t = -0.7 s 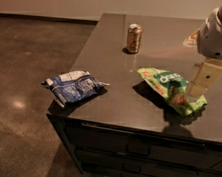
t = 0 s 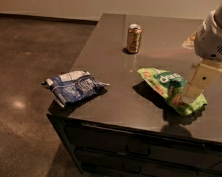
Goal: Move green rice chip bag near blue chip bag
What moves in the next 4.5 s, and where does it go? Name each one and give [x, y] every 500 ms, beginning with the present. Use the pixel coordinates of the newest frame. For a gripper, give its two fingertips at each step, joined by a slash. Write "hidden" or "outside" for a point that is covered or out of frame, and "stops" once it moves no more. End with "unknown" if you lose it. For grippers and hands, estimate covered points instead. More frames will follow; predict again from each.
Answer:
green rice chip bag: [173, 90] [173, 90] [172, 91] [172, 92] [171, 93] [164, 88] [150, 81] [135, 77] [120, 77] [114, 82]
robot gripper: [186, 102]/[183, 46] [178, 103]/[185, 55] [172, 102]/[182, 63] [168, 100]/[176, 71] [163, 99]/[170, 80] [158, 92]/[162, 84] [147, 83]/[151, 76] [134, 78]/[137, 73] [121, 77]/[124, 72] [116, 78]/[120, 69]

